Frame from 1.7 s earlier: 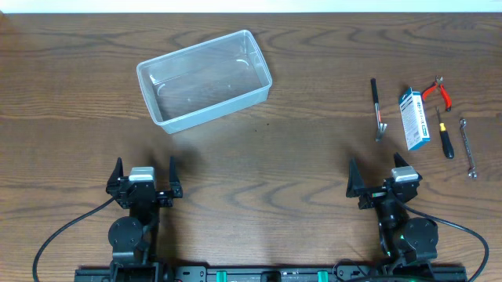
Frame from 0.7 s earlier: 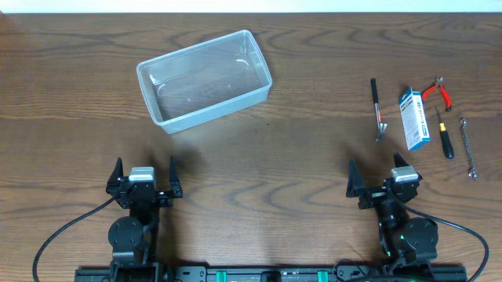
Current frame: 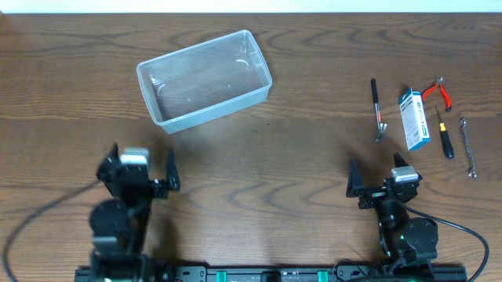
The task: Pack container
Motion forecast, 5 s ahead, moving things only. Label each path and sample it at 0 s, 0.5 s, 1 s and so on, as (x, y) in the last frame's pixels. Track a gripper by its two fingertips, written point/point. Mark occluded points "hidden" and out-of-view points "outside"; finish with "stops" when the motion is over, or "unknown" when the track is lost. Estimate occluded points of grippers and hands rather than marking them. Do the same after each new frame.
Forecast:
robot's left gripper: (123, 140)/(169, 142) (104, 52)/(157, 58) (128, 54)/(130, 55) (121, 60)/(122, 60) (106, 76)/(107, 76) (101, 98)/(136, 77) (91, 105)/(124, 81) (85, 96)/(118, 72) (97, 74)/(98, 73) stops
robot's right gripper: (352, 159)/(394, 154) (352, 159)/(394, 154) (352, 159)/(394, 154) (352, 159)/(394, 154) (352, 159)/(394, 154) (352, 159)/(394, 154) (352, 159)/(394, 154) (359, 154)/(403, 150) (355, 146)/(398, 141) (333, 36)/(376, 26) outside

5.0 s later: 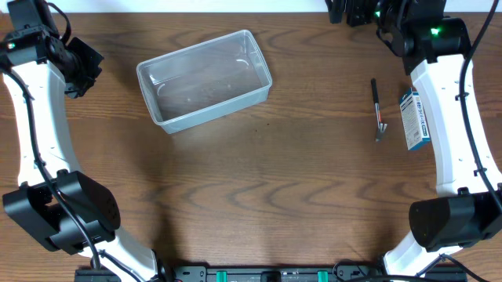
clear plastic container: (205, 81) (205, 81) (205, 81) (205, 81) (205, 81) (205, 81) (207, 82) (210, 85) (211, 89) (213, 93) (224, 88)
robot's left gripper: (96, 73)/(96, 73) (93, 72)/(97, 67) (95, 79)/(100, 72) (95, 83)/(102, 74) (95, 85)/(103, 74) (95, 85)/(103, 74) (96, 88)/(104, 77) stops
robot's right gripper: outside (301, 21)/(317, 17) (277, 51)/(289, 46) (269, 66)/(282, 60) (266, 77)/(279, 72) (261, 79)/(273, 73) (261, 87)/(274, 81) (266, 84)/(274, 80) (268, 71)/(271, 70) (271, 69)/(272, 69) (280, 69)/(281, 68)

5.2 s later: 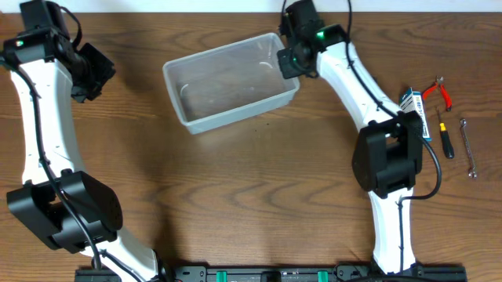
clear plastic container: (231, 82) (246, 78) (259, 76) (266, 77) (273, 78) (275, 81) stops
robot's left gripper: (103, 86)/(112, 75) (110, 84)/(119, 74) (110, 84)/(119, 74) (110, 82)/(119, 72) (110, 82)/(119, 72) (110, 82)/(119, 72) (110, 82)/(119, 72) (128, 61)/(136, 55) (205, 43)/(206, 43) (227, 69)/(228, 69) (241, 92)/(242, 91)
robot's right gripper: (292, 66)/(293, 66) (306, 69)/(307, 68) (324, 71)/(325, 71) (332, 74)/(332, 74) (334, 77)/(334, 77) (337, 83)/(337, 83) (326, 86)/(350, 85) (321, 77)/(349, 74) (323, 26)/(352, 22) (326, 29)/(356, 25) (326, 32)/(356, 28)

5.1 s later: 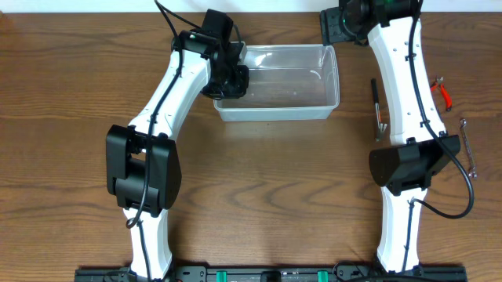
robot's left gripper: (241, 93)/(242, 93) (239, 99)/(239, 99) (238, 102)/(239, 102) (240, 108)/(241, 108) (246, 102)/(247, 102) (241, 74)/(245, 74) (190, 45)/(194, 43) (167, 50)/(174, 47) (152, 55)/(160, 50) stops
robot's right gripper: (326, 32)/(356, 28) (326, 32)/(356, 28) (326, 32)/(356, 28) (326, 32)/(356, 28) (337, 37)/(338, 37) (312, 59)/(312, 59) (310, 69)/(310, 69) (308, 92)/(308, 92) (311, 102)/(311, 102) (315, 107)/(315, 107) (302, 101)/(321, 96)

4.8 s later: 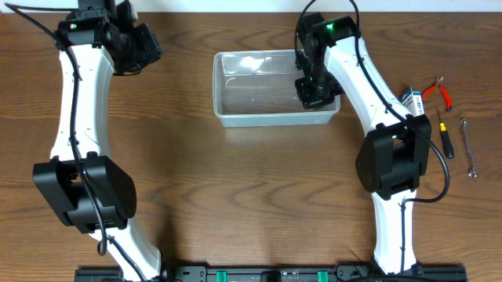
robot's left gripper: (153, 57)/(160, 52) (150, 61)/(158, 56) (150, 65)/(158, 60) (150, 68)/(158, 64) (146, 69)/(154, 65) (145, 69)/(153, 65) (145, 70)/(153, 66) stops
robot's right gripper: (314, 108)/(315, 107) (308, 64)/(334, 59) (380, 41)/(426, 38) (381, 52)/(426, 48) (380, 61)/(424, 57) (395, 88)/(442, 86) (407, 106)/(447, 105) (415, 106)/(444, 106) (405, 120)/(432, 119) (402, 127)/(427, 126) (401, 131)/(421, 130)

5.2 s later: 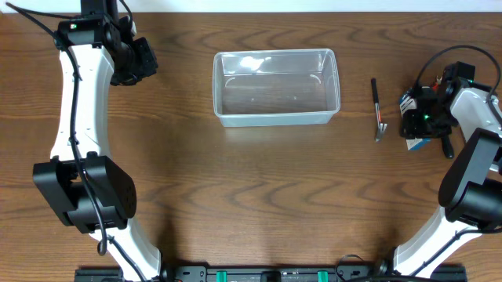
blue and white box: (414, 118) (412, 119) (429, 60) (338, 28) (281, 42) (276, 77) (271, 88) (262, 105) (260, 108) (264, 102) (265, 101)
robot's right gripper: (402, 133)/(417, 133) (408, 132)/(413, 132) (422, 62)/(428, 61) (327, 10)/(332, 6) (280, 57)/(284, 53) (282, 92)/(285, 89) (276, 101)/(279, 98) (266, 120)/(275, 109) (270, 115)/(281, 102) (280, 83)/(295, 70) (354, 66)/(377, 60)

